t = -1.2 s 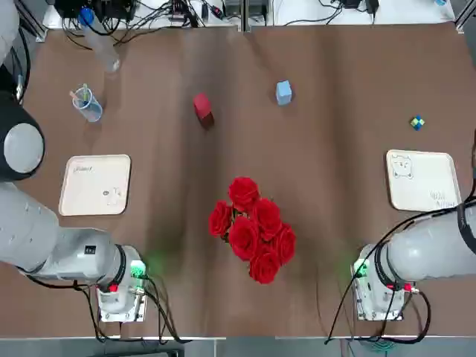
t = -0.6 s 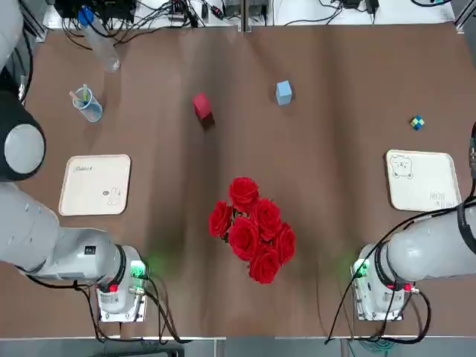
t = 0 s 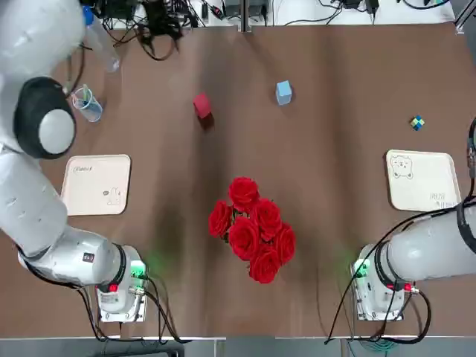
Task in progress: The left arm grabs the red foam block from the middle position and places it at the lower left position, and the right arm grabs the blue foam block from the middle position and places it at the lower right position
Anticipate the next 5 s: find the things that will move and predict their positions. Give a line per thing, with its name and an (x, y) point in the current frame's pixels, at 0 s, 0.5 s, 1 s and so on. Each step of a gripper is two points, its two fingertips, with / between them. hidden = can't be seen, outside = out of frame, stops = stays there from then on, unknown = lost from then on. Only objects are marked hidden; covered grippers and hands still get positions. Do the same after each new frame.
red foam block: (202, 105) (202, 105) (202, 105) (202, 105) (202, 105) (187, 101) (161, 93) (131, 111) (100, 136) (75, 157) (80, 163)
blue foam block: (283, 92) (283, 92) (283, 92) (283, 92) (283, 92) (284, 92) (284, 92) (302, 76) (325, 56) (349, 36) (387, 27)
left gripper: (147, 43)/(177, 39) (161, 62)/(188, 56) (176, 80)/(198, 73) (190, 99)/(209, 91) (193, 105)/(209, 98) (179, 102)/(194, 95) (152, 91)/(169, 86) (121, 109)/(139, 104) (90, 135)/(108, 128) (65, 156)/(83, 150) (69, 161)/(88, 153)
right gripper: outside outside outside (279, 77)/(299, 75) (276, 84)/(296, 83) (276, 88)/(294, 88) (277, 90)/(293, 90) (295, 72)/(311, 72) (317, 50)/(335, 50) (342, 29)/(360, 29) (379, 19)/(398, 21)

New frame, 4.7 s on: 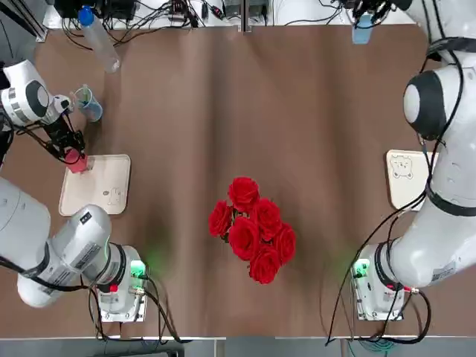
blue foam block: (362, 29) (403, 26) (429, 44) (448, 80) (450, 109) (448, 137) (447, 155) (446, 168) (443, 175) stops
left gripper: (65, 159)/(83, 152) (71, 161)/(91, 153) (66, 129)/(90, 123) (65, 57)/(91, 53) (82, 34)/(109, 30) (78, 22)/(105, 20) stops
right gripper: (354, 22)/(373, 22) (396, 18)/(415, 20) (423, 33)/(442, 38) (442, 70)/(458, 77) (444, 101)/(459, 106) (442, 130)/(455, 135) (442, 150)/(454, 154) (441, 162)/(453, 165) (439, 164)/(453, 165) (445, 138)/(458, 136) (434, 80)/(451, 76)

